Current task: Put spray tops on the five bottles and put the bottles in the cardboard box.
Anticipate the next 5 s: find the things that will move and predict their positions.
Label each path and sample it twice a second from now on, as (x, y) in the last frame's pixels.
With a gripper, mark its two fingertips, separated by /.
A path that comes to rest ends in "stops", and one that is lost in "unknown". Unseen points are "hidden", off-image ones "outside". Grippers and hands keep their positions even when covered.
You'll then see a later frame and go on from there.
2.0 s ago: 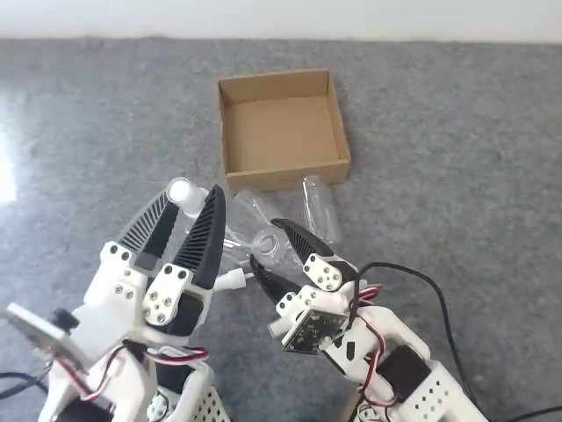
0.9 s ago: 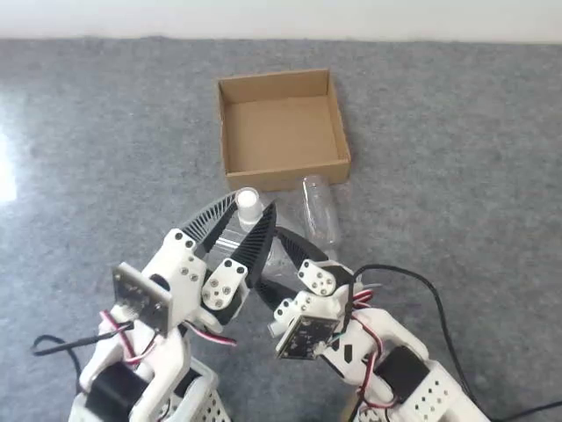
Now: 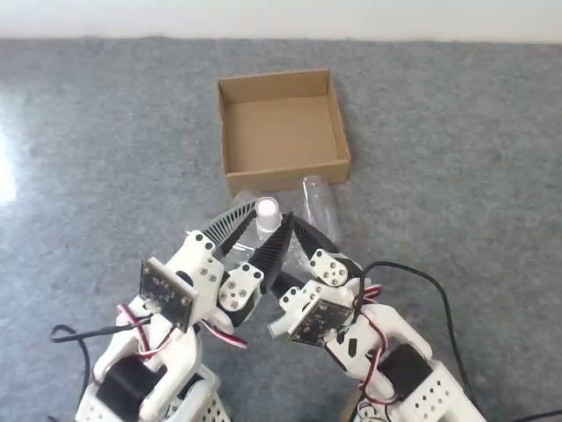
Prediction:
white spray top: (268, 218) (276, 229) (283, 225) (284, 225) (285, 223) (290, 219) (301, 210) (311, 202) (316, 198) (320, 174) (295, 135)
clear plastic bottle: (282, 251) (293, 245) (296, 244) (296, 244) (297, 243) (299, 240) (305, 235) (308, 228) (311, 220) (312, 197) (292, 166)
left gripper: (259, 200)/(291, 214) (272, 202)/(303, 220) (256, 200)/(304, 224) (236, 189)/(285, 207) (242, 180)/(286, 194) (203, 176)/(250, 184) (161, 185)/(206, 184) (130, 201)/(169, 192) (125, 200)/(163, 190) stops
right gripper: (261, 251)/(283, 215) (266, 240)/(292, 207) (268, 238)/(294, 206) (269, 239)/(294, 206) (270, 239)/(295, 206) (273, 235)/(299, 204) (278, 226)/(311, 198) (280, 216)/(323, 191) (280, 207)/(324, 182) (281, 183)/(323, 157) (261, 153)/(303, 126)

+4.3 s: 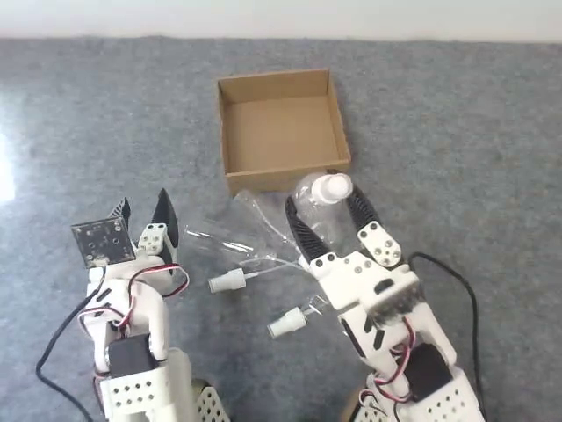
white spray top: (330, 190) (305, 151) (280, 112) (274, 93) (268, 75) (263, 66) (257, 63) (255, 62) (255, 62) (246, 64) (245, 62)
clear plastic bottle: (321, 209) (300, 178) (279, 147) (274, 128) (269, 109) (264, 100) (260, 97) (257, 96) (254, 94) (249, 97) (249, 95)
right gripper: (289, 195)/(331, 170) (269, 165)/(311, 138) (249, 134)/(291, 107) (248, 116)/(286, 92) (246, 97)/(281, 77) (242, 88)/(276, 69) (237, 85)/(271, 66) (234, 84)/(267, 64) (232, 80)/(266, 65) (227, 83)/(259, 64) (227, 88)/(261, 68)

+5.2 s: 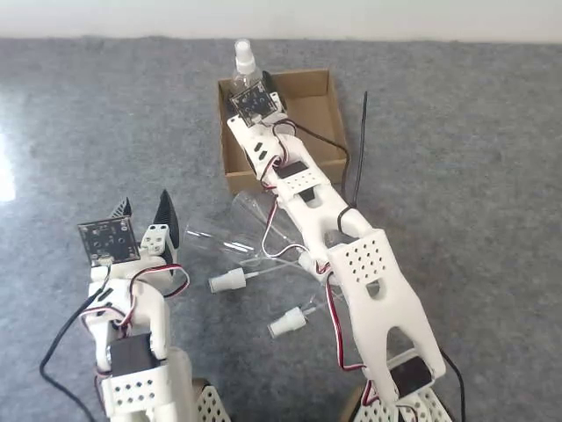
right gripper: (227, 91)/(264, 71) (231, 105)/(268, 84) (234, 105)/(272, 85) (240, 111)/(280, 91) (250, 124)/(291, 103) (262, 143)/(304, 120) (278, 166)/(320, 142) (294, 202)/(337, 178) (292, 215)/(335, 191) (298, 224)/(339, 202) (304, 232)/(342, 213)

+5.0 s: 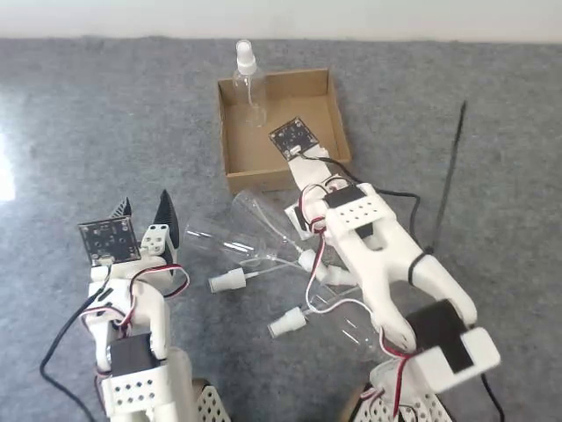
clear plastic bottle: (324, 220) (327, 228) (340, 234) (376, 230) (381, 233) (393, 229) (393, 248) (383, 251) stops
right gripper: (304, 232)/(342, 213) (309, 231)/(345, 216) (323, 229)/(358, 217) (360, 223)/(393, 218) (375, 217)/(404, 234) (396, 213)/(409, 242) (394, 230)/(409, 260) (390, 231)/(409, 263) (382, 236)/(415, 260) (380, 251)/(419, 250) (376, 264)/(408, 242)

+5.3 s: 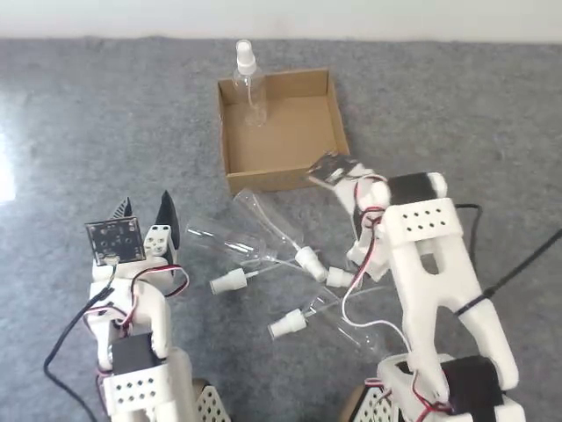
clear plastic bottle: (385, 254) (383, 254) (381, 254) (379, 254) (377, 253) (376, 251) (375, 242) (364, 235) (363, 224) (364, 220) (367, 213)
right gripper: (369, 272)/(395, 239) (370, 273)/(390, 239) (371, 275)/(385, 238) (372, 277)/(379, 237) (373, 277)/(378, 238) (373, 275)/(379, 237) (366, 260)/(382, 230) (352, 248)/(380, 226) (345, 232)/(383, 217) (338, 223)/(384, 208) (339, 206)/(385, 194)

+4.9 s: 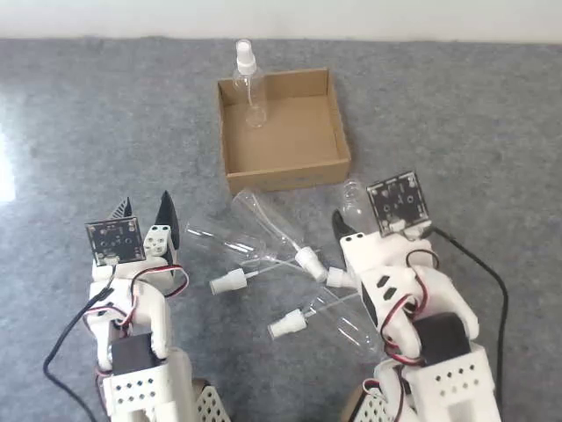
clear plastic bottle: (364, 215) (376, 205) (385, 200) (393, 195) (393, 195) (393, 195) (402, 193) (440, 187) (462, 191) (483, 195) (484, 196)
left gripper: (128, 197)/(166, 190) (128, 197)/(166, 190) (131, 195)/(169, 189) (137, 198)/(176, 193) (151, 222)/(192, 219) (172, 239)/(210, 245) (204, 246)/(239, 264) (237, 224)/(269, 252) (257, 225)/(276, 258) (274, 231)/(280, 269) (288, 241)/(285, 278)
right gripper: (336, 209)/(383, 196) (350, 191)/(395, 184) (358, 185)/(403, 178) (368, 179)/(413, 175) (368, 179)/(413, 176) (368, 179)/(413, 176) (377, 177)/(423, 175) (417, 168)/(464, 171) (441, 170)/(487, 178) (464, 172)/(509, 186) (465, 171)/(509, 186)

